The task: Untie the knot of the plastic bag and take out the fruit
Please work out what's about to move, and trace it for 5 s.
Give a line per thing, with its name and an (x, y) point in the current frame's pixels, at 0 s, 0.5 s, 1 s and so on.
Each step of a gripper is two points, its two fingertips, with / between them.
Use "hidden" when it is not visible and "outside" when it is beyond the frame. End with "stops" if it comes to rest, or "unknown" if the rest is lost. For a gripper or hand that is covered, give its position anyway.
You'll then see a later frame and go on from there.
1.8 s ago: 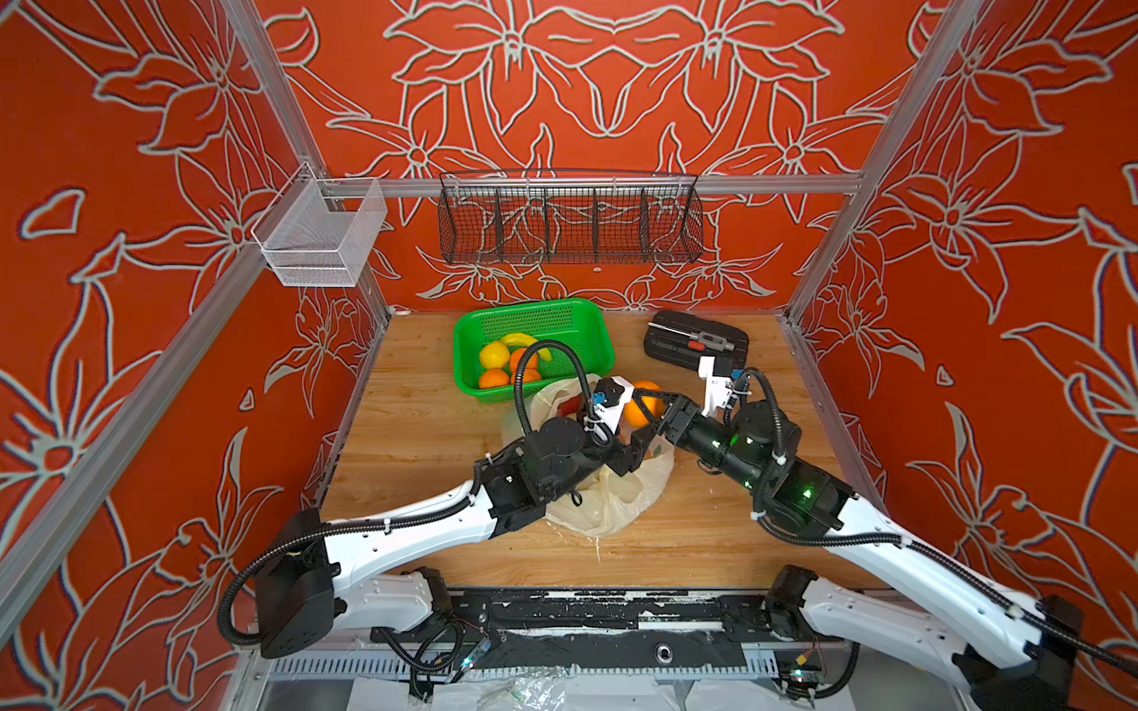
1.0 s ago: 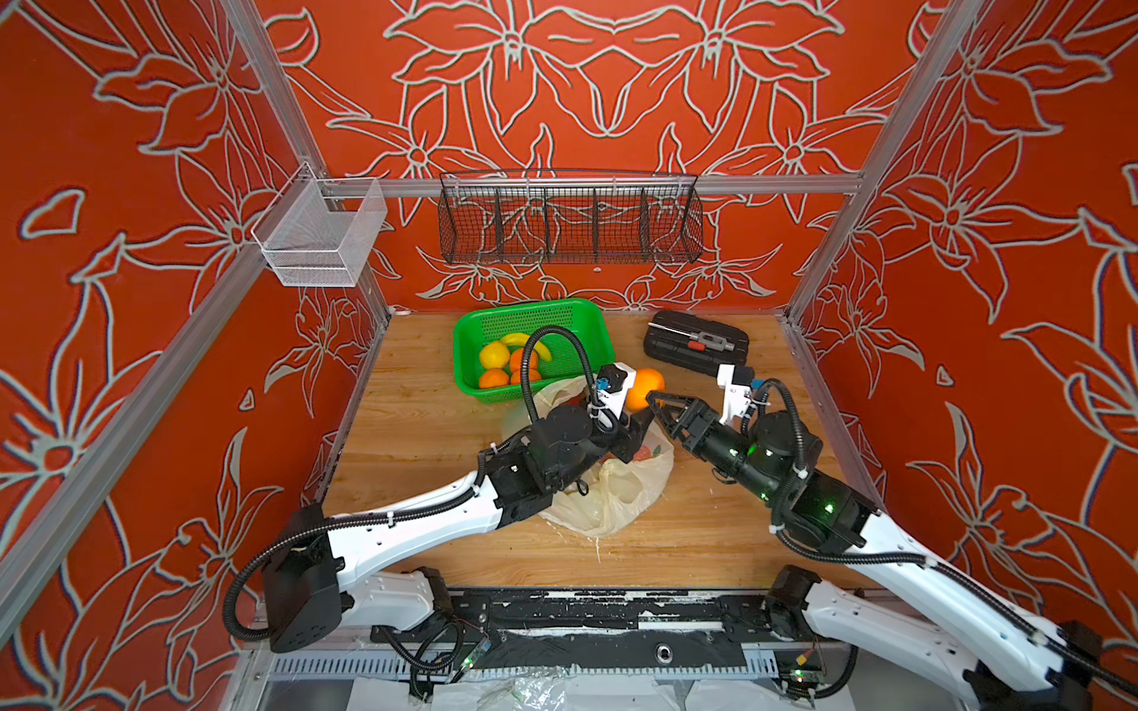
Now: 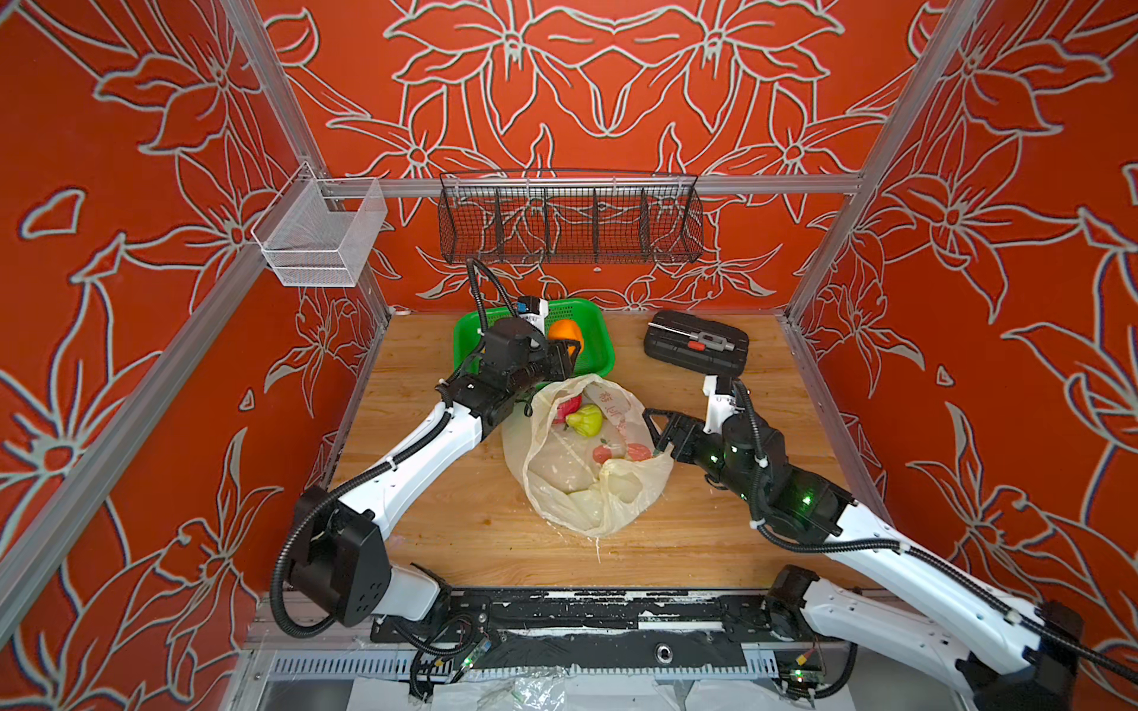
orange: (564, 336) (553, 345) (546, 348) (557, 357) (583, 364) stops
left gripper: (560, 327)/(578, 350) (551, 334)/(565, 355) (548, 338)/(557, 359) (555, 342)/(564, 364) (553, 337)/(561, 358) (546, 344)/(546, 366) (548, 406)/(544, 428) (541, 443)/(538, 461) stops
right gripper: (645, 411)/(658, 448) (640, 418)/(654, 453) (638, 421)/(653, 455) (640, 423)/(656, 459) (639, 423)/(655, 459) (626, 426)/(643, 460) (592, 438)/(611, 467) (575, 447)/(591, 471) (570, 436)/(582, 461) (567, 430)/(579, 454) (565, 424)/(576, 447)

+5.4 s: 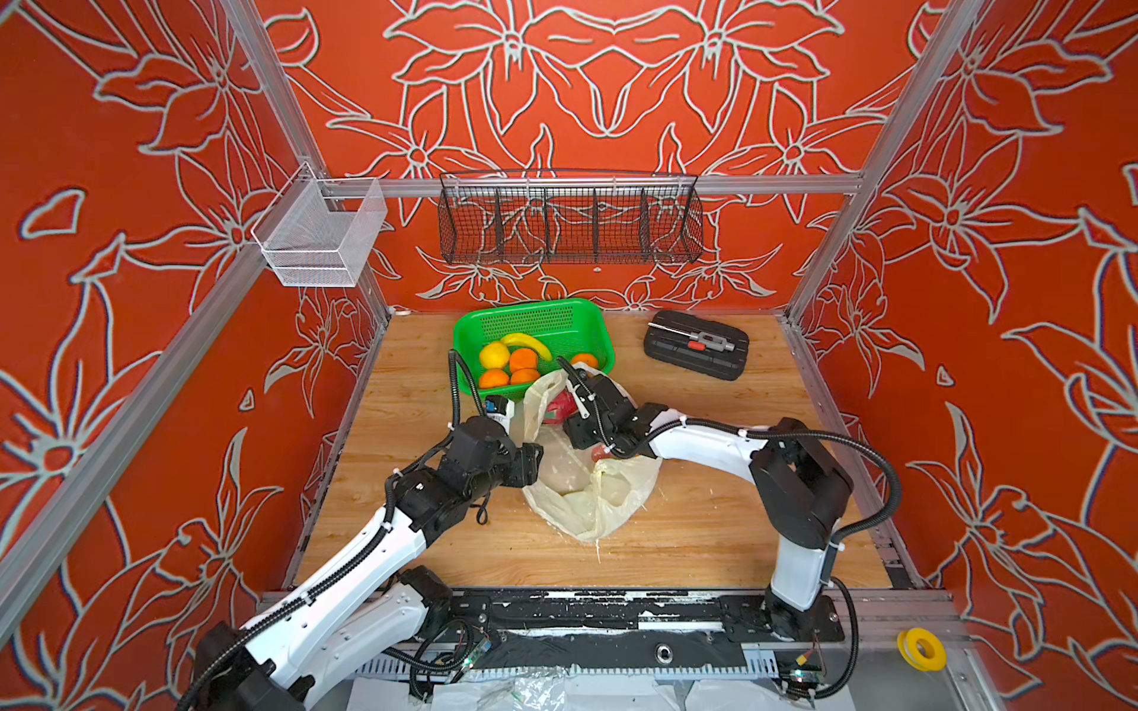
translucent plastic bag: (585, 459) (589, 460) (590, 459) (590, 459) (590, 459) (590, 459) (587, 459) (586, 459) (585, 460) (571, 464) (560, 467)
yellow-green pear: hidden hidden (584, 417) (581, 423) (580, 421) (576, 409) (564, 359) (554, 346) (544, 332) (552, 326) (565, 329)
left gripper: (541, 450)/(539, 460) (552, 445)/(551, 465) (557, 436)/(579, 450) (566, 419)/(593, 446) (573, 409)/(594, 434) (569, 396)/(592, 419) (557, 354)/(580, 370) (551, 340)/(569, 355) (545, 326)/(557, 340) (554, 318)/(564, 333) (567, 319)/(576, 335)
right gripper: (565, 421)/(578, 444) (567, 414)/(583, 439) (570, 406)/(589, 433) (572, 407)/(591, 434) (576, 407)/(592, 434) (580, 395)/(606, 423) (617, 398)/(640, 434) (598, 405)/(615, 431) (579, 411)/(590, 428) (579, 423)/(588, 436) (587, 412)/(600, 430)

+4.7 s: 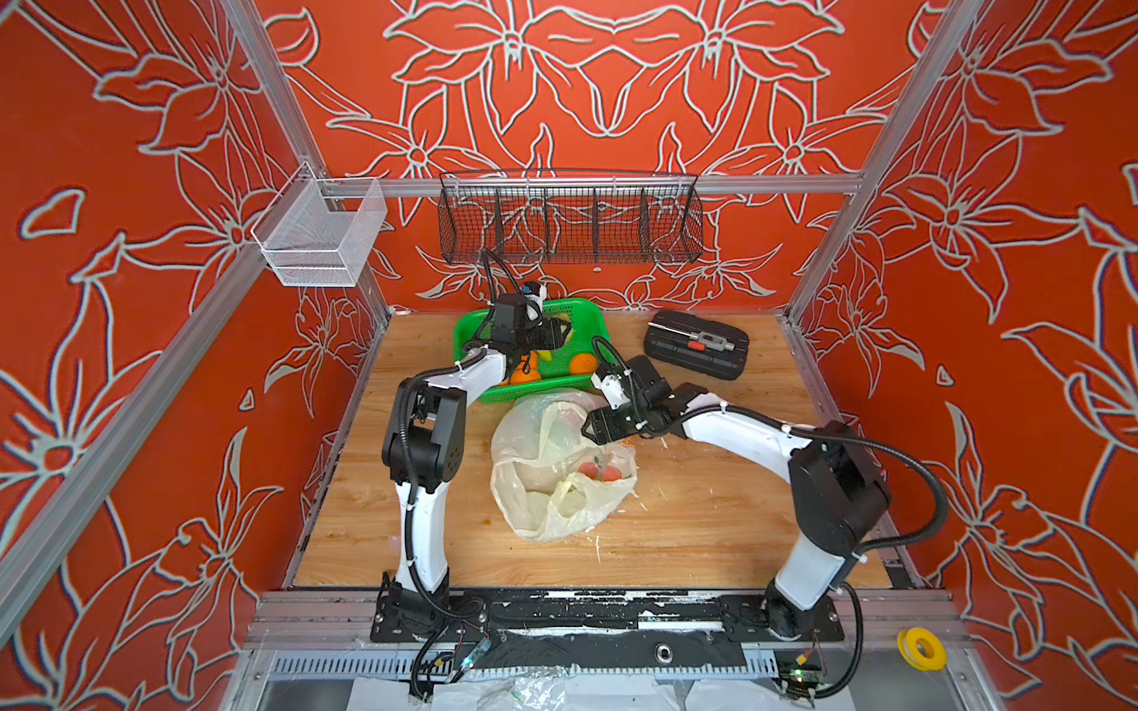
translucent plastic bag: (564, 466) (559, 467) (558, 467) (558, 467) (558, 467) (561, 468) (568, 469) (577, 469) (581, 469) stops
left gripper: (560, 316)/(571, 332) (570, 320)/(579, 336) (569, 325)/(576, 344) (568, 331)/(573, 352) (555, 375)/(567, 387) (547, 428)/(553, 438) (544, 442)/(540, 455) (540, 432)/(538, 442) stops
right gripper: (583, 428)/(592, 441) (588, 403)/(604, 424) (593, 404)/(611, 426) (599, 406)/(619, 430) (582, 434)/(605, 458) (570, 480)/(590, 501) (587, 506)/(599, 522) (597, 508)/(608, 525) (585, 500)/(597, 519) (573, 491)/(586, 513) (560, 473)/(575, 497)

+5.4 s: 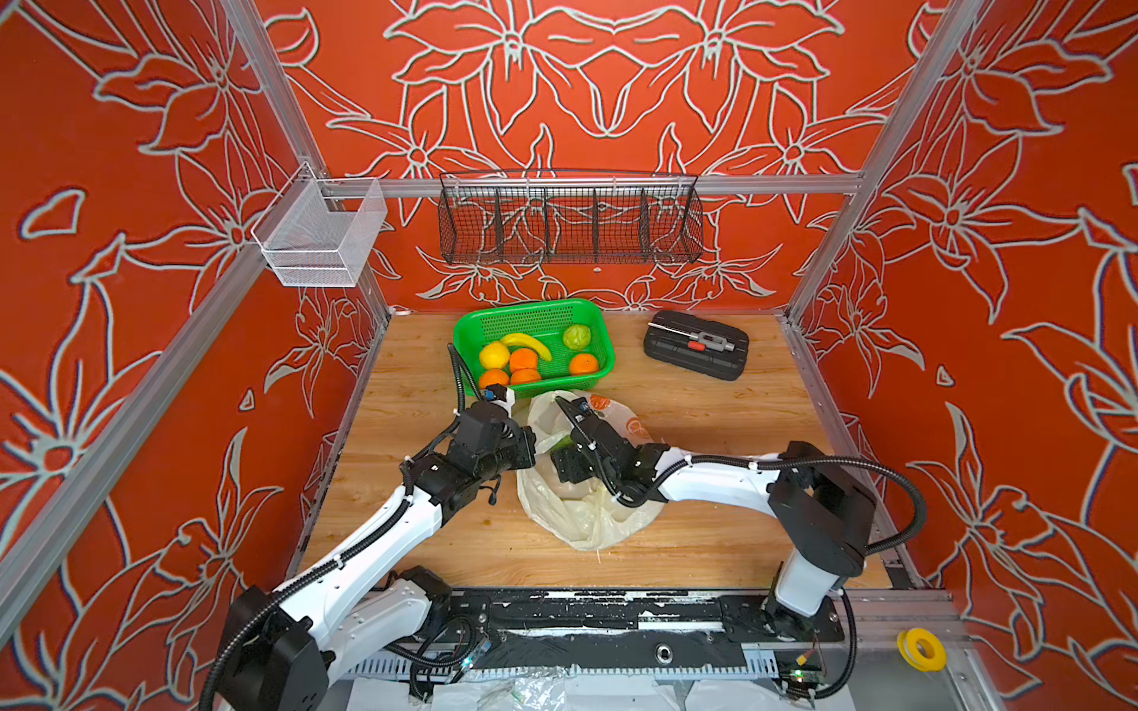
bumpy green fruit: (564, 451) hidden hidden (564, 439) (571, 432) (580, 424) (589, 415) (588, 412) (581, 380) (569, 349) (564, 345)
left gripper: (533, 435)/(533, 446) (533, 437)/(532, 447) (537, 435)/(533, 452) (542, 432)/(535, 458) (557, 422)/(553, 448) (573, 411)/(574, 436) (590, 400)/(595, 425) (590, 396)/(595, 421) (584, 364)/(589, 389) (574, 333)/(575, 358) (570, 330)/(561, 356)
right gripper: (551, 453)/(565, 480) (548, 449)/(563, 476) (550, 447)/(566, 472) (553, 443)/(572, 466) (563, 435)/(580, 460) (575, 426)/(589, 452) (587, 417)/(598, 445) (585, 422)/(608, 456) (597, 422)/(624, 461) (612, 420)/(636, 464) (625, 425)/(648, 471)

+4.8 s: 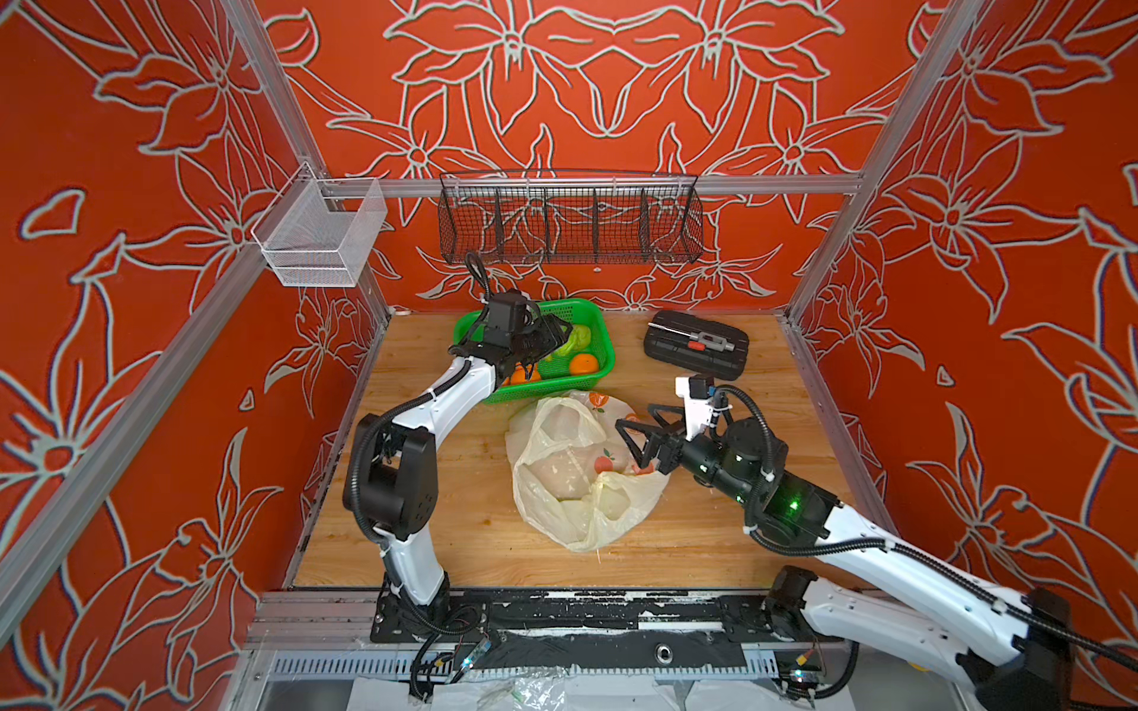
left gripper: (567, 325)/(564, 350) (573, 336)/(558, 363) (577, 335)/(563, 362) (579, 336)/(563, 364) (576, 331)/(558, 360) (569, 331)/(561, 360) (567, 418)/(580, 435) (580, 453)/(586, 473) (581, 444)/(585, 460) (573, 432)/(578, 447) (578, 443)/(581, 464)
right gripper: (617, 421)/(640, 466) (633, 430)/(658, 476) (637, 432)/(662, 480) (640, 434)/(665, 482) (642, 434)/(666, 482) (623, 437)/(649, 476) (603, 443)/(628, 475) (608, 444)/(633, 477) (615, 444)/(639, 480) (610, 447)/(637, 485) (601, 455)/(628, 492)

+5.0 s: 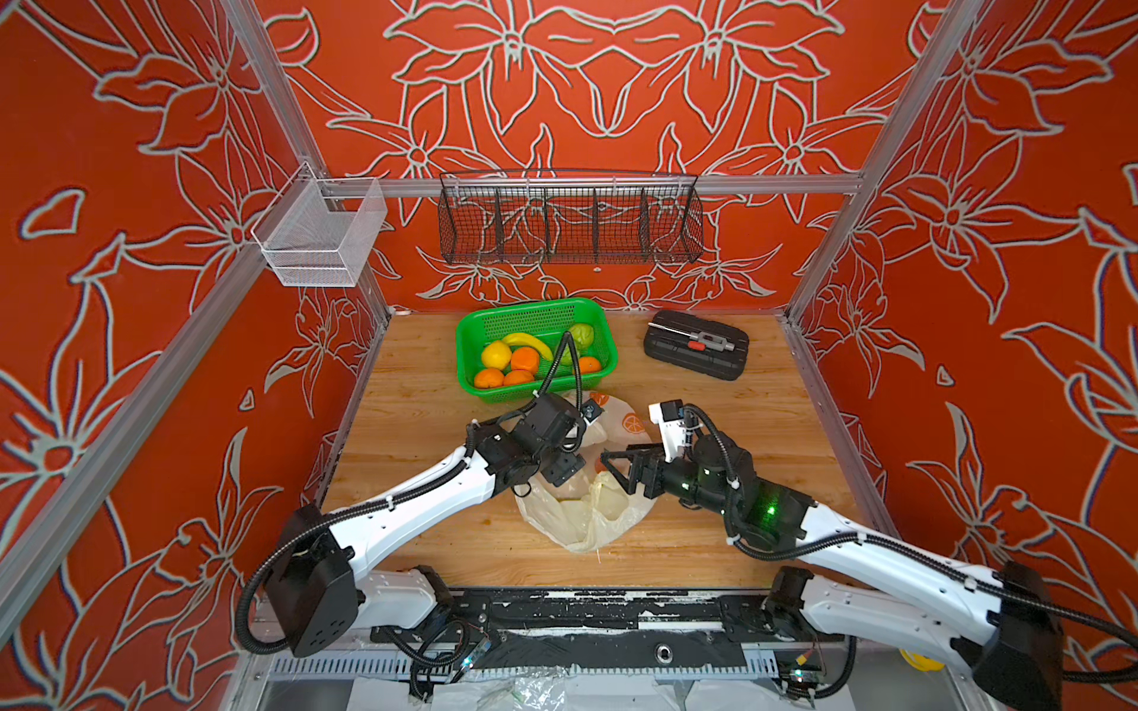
translucent plastic bag: (585, 471) (583, 472) (597, 469) (608, 471) (608, 471) (606, 473) (604, 471) (599, 468) (594, 460) (590, 453) (591, 450)
left gripper: (578, 443)/(581, 464) (588, 429)/(583, 443) (585, 407)/(581, 421) (576, 419)/(573, 435) (567, 451)/(564, 467) (535, 427)/(530, 450) (525, 427)/(526, 441) (529, 432)/(530, 443) (532, 429)/(532, 440) (525, 414)/(525, 425) (524, 410)/(524, 421)
right gripper: (601, 455)/(628, 492) (604, 455)/(632, 493) (589, 464)/(615, 498) (571, 460)/(589, 491) (573, 446)/(581, 475) (573, 432)/(567, 460) (580, 425)/(571, 452) (581, 419)/(571, 445) (577, 414)/(567, 437) (571, 418)/(569, 439) (568, 425)/(572, 446)

